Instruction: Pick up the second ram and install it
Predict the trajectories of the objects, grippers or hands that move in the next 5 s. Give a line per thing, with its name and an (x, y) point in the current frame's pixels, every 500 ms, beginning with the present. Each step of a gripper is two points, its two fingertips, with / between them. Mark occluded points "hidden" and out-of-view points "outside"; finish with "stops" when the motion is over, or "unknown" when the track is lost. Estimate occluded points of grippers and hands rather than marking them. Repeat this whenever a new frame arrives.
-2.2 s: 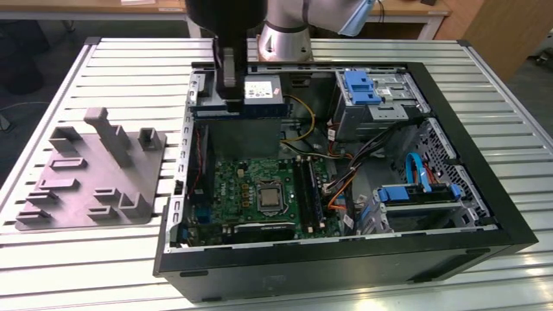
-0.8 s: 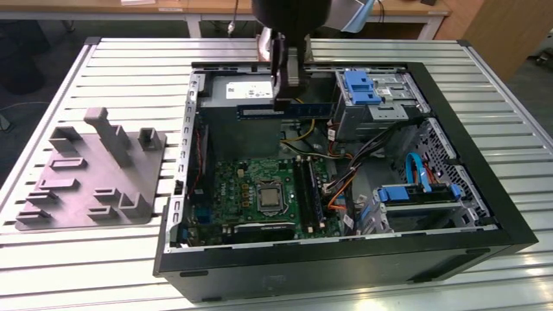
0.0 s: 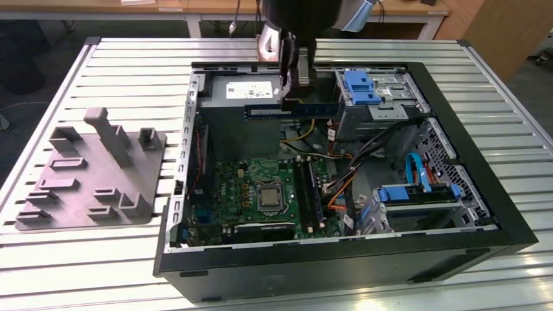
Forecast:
blue RAM stick: (291, 111) (292, 114) (294, 117) (295, 120) (296, 123) (297, 124) stops
gripper: (288, 114)/(288, 115) (288, 117)/(288, 118) (288, 120)/(288, 121) (289, 124)/(289, 125) (294, 126)/(294, 127) stops

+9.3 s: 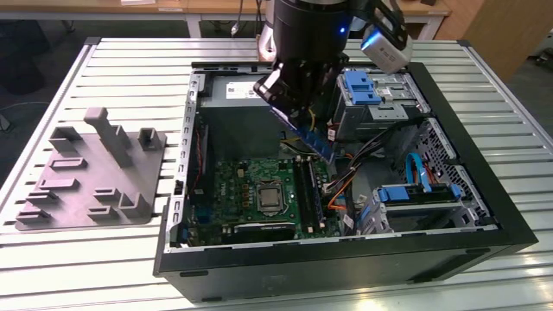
blue RAM stick: (302, 132) (302, 134) (302, 135) (302, 136) (302, 138) (302, 139) (301, 140) (301, 142) (300, 144) stops

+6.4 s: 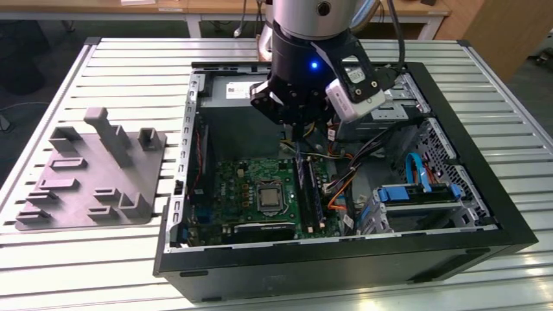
blue RAM stick: (298, 153) (298, 155) (298, 158) (298, 159) (298, 162) (297, 164) (297, 166) (297, 168) (298, 171) stops
gripper: (298, 143)/(298, 143) (298, 145)/(297, 145) (298, 148)/(297, 148) (298, 149)/(297, 150) (297, 153)/(296, 153) (297, 156)/(296, 156) (297, 158)/(296, 158) (297, 161)/(296, 161) (297, 165)/(296, 165) stops

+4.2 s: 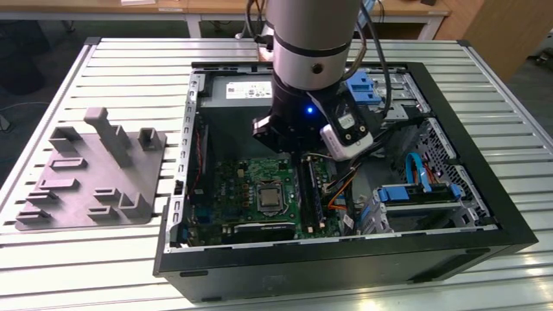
blue RAM stick: (298, 172) (299, 173) (299, 174) (300, 175) (300, 176) (300, 177) (301, 178) (303, 179) stops
gripper: (298, 167)/(297, 167) (299, 169)/(298, 169) (299, 169)/(299, 169) (300, 170)/(299, 170) (300, 171)/(299, 172) (300, 173)/(299, 173) (301, 174)/(300, 174) (305, 175)/(304, 175) stops

